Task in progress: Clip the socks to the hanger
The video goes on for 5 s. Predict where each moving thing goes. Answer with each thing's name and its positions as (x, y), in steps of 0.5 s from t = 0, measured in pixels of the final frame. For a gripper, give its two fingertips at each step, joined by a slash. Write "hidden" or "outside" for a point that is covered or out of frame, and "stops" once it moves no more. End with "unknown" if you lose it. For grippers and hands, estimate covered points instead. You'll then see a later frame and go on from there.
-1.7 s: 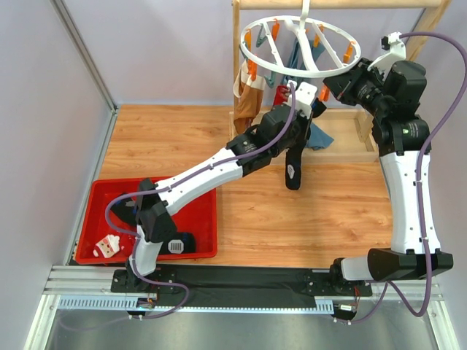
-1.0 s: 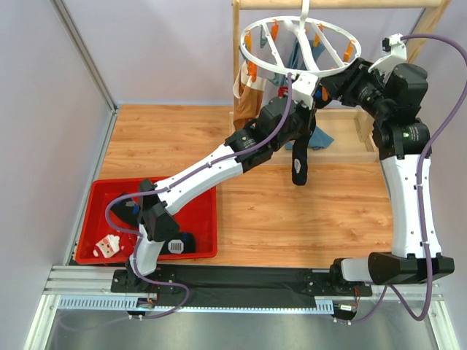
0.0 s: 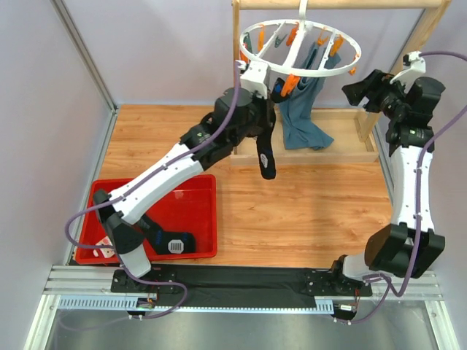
black sock with blue and grey marks: (269, 129) (252, 125) (253, 128) (263, 122) (263, 121) (261, 122) (251, 123) stops
brown and cream socks: hidden hidden hidden (247, 79) (269, 78) (274, 77) (256, 79) (259, 77) stops
blue cloth garment: (305, 106) (309, 110) (309, 110) (310, 111) (316, 116) stops
robot's left gripper: (273, 101)/(273, 101) (259, 96)/(259, 96) (259, 97)/(259, 97) (248, 102)/(267, 107) (268, 106)/(282, 114) (308, 109)/(318, 114) (320, 98)/(327, 102) (325, 98)/(325, 98) (320, 96)/(320, 96) stops
robot's right gripper: (345, 86)/(364, 90) (335, 80)/(351, 75) (334, 77)/(342, 73) (327, 76)/(330, 75) (319, 82)/(323, 82) (314, 88)/(318, 88) (315, 87)/(319, 87) (315, 86)/(322, 87) (320, 76)/(337, 80) (312, 87)/(328, 89) (315, 85)/(330, 88)

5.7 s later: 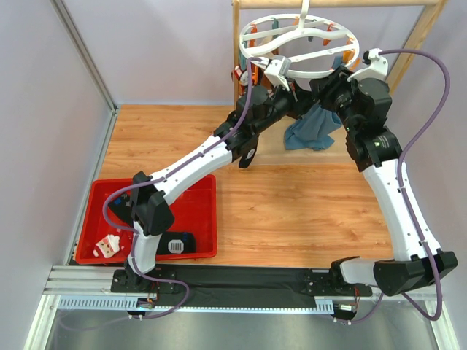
black sock with blue and grey marks: (154, 231) (154, 231) (154, 231) (154, 231) (154, 231) (162, 230) (182, 225) stops
brown and cream socks: (259, 73) (252, 75) (245, 77) (261, 69) (256, 69) (258, 68) stops
robot's left gripper: (319, 95)/(319, 95) (309, 97)/(322, 101) (242, 129)/(253, 132) (137, 204)/(154, 191) (132, 221)/(140, 208) (141, 220)/(141, 220) (172, 201)/(172, 201) (168, 215)/(183, 205) (153, 196)/(164, 190) (156, 202)/(167, 194) (162, 199)/(163, 198)
robot's right gripper: (314, 81)/(324, 85) (319, 80)/(322, 82) (326, 79)/(329, 80) (325, 81)/(328, 82) (320, 83)/(324, 84) stops

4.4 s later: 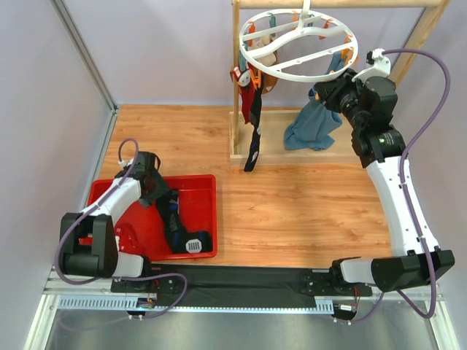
black sock with blue and grey marks: (179, 227) (179, 227) (181, 221) (225, 175) (272, 147) (283, 130) (287, 133) (285, 135) (288, 133) (286, 136) (291, 130)
red Santa sock: (244, 93) (244, 93) (244, 93) (244, 91) (249, 86) stops
brown and cream socks: (260, 66) (260, 66) (260, 66) (265, 72) (270, 72) stops
robot's left gripper: (152, 203)/(165, 194) (158, 202)/(165, 197) (163, 191)/(163, 191) (235, 151)/(235, 151) (280, 118)/(280, 118) (291, 104)/(291, 104) (293, 103)/(293, 103) (291, 114)/(291, 114) (294, 104)/(294, 104) (292, 110)/(292, 110) (299, 103)/(299, 103)
robot's right gripper: (319, 85)/(322, 86) (319, 85)/(322, 87) (318, 86)/(322, 87) (315, 87)/(318, 88) (309, 86)/(312, 87) stops

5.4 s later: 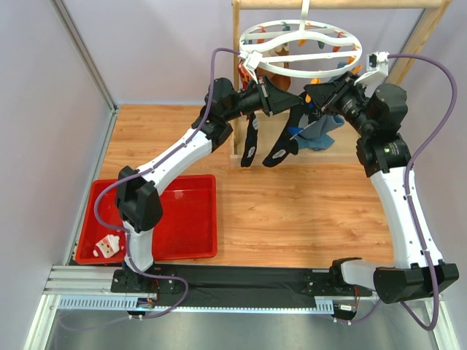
black sock with blue and grey marks: (252, 120) (250, 122) (250, 122) (250, 122) (249, 123) (249, 113) (258, 97) (258, 90) stops
black sock with blue and grey marks: (293, 130) (291, 130) (291, 128) (290, 127) (298, 129) (271, 135) (244, 128) (238, 125) (237, 123) (238, 120) (239, 119)
red Santa sock: (248, 85) (246, 87) (246, 87) (246, 87) (248, 78) (266, 69) (279, 68) (278, 67) stops
brown and cream socks: (272, 71) (267, 70) (268, 69) (269, 69) (272, 63) (311, 65) (319, 71) (322, 72) (320, 74) stops
blue cloth garment: (318, 117) (320, 115) (321, 115) (321, 114) (319, 116) (303, 123) (294, 126) (293, 126) stops
robot's left gripper: (302, 99)/(302, 99) (302, 97)/(302, 97) (300, 99)/(300, 99) (299, 98)/(299, 98) (272, 96)/(278, 95) (230, 111)/(242, 117) (253, 140)/(272, 151) (281, 125)/(284, 126) (277, 126)/(277, 126) (273, 125)/(273, 125) (273, 126)/(273, 126)
robot's right gripper: (307, 86)/(310, 87) (308, 86)/(332, 92) (358, 88)/(378, 94) (326, 90)/(342, 90) (328, 83)/(328, 83) (294, 98)/(294, 98) (272, 107)/(273, 107) (275, 103)/(281, 104) (366, 81)/(383, 85) (346, 86)/(363, 83) (338, 79)/(351, 73)

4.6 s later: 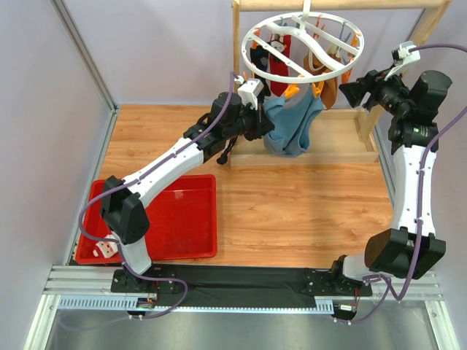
black sock with blue and grey marks: (258, 88) (257, 88) (258, 88) (260, 83) (268, 82) stops
red Santa sock: (120, 241) (120, 241) (120, 241) (120, 241) (120, 241) (120, 241) (120, 241) (140, 229) (170, 210) (178, 206) (179, 206)
red Santa sock: (279, 64) (278, 64) (279, 64) (285, 64) (299, 67) (296, 65) (291, 63) stops
brown and cream socks: (323, 76) (321, 76) (323, 78) (325, 80) (335, 85) (332, 84) stops
blue cloth garment: (293, 122) (292, 122) (289, 122) (286, 128) (282, 132) stops
robot's left gripper: (273, 126)/(273, 126) (273, 126)/(273, 126) (271, 124)/(271, 124) (233, 120)/(248, 122) (144, 191)/(166, 180) (118, 226)/(128, 207) (125, 244)/(129, 228) (132, 220)/(132, 220) (178, 199)/(178, 199) (170, 196)/(190, 190) (157, 210)/(166, 201)
robot's right gripper: (341, 85)/(357, 79) (339, 75)/(351, 69) (337, 70)/(340, 68) (335, 78)/(339, 77) (329, 85)/(333, 85) (329, 89)/(333, 89) (327, 91)/(330, 92) stops

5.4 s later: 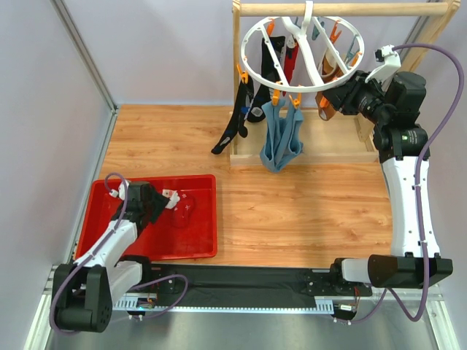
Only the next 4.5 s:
black sock with blue and grey marks: (268, 79) (268, 79) (268, 79) (268, 80) (273, 85) (276, 87) stops
red Santa sock: (179, 206) (179, 205) (171, 185) (245, 170) (287, 152) (301, 141) (303, 139) (305, 137) stops
red Santa sock: (290, 63) (290, 63) (290, 63) (290, 65) (299, 70) (300, 70) (314, 71) (308, 69) stops
brown and cream socks: (329, 83) (328, 83) (329, 84) (329, 86) (336, 96) (335, 95) (347, 96) (339, 96) (344, 95) (336, 93)
blue cloth garment: (282, 133) (282, 133) (282, 133) (281, 132) (278, 131) (276, 131) stops
robot's left gripper: (160, 210)/(167, 199) (162, 201)/(162, 201) (166, 175)/(166, 175) (250, 142)/(250, 142) (297, 135)/(297, 135) (308, 118)/(308, 118) (309, 119)/(309, 119) (310, 117)/(310, 117) (309, 112)/(309, 112) (310, 111)/(310, 111)
robot's right gripper: (326, 92)/(329, 92) (326, 92)/(329, 92) (325, 92)/(329, 93) (322, 93)/(325, 93) (317, 90)/(320, 90) (315, 92)/(318, 92) (314, 93)/(317, 93) (314, 94)/(316, 94) (314, 94)/(316, 94) (310, 97)/(321, 96)

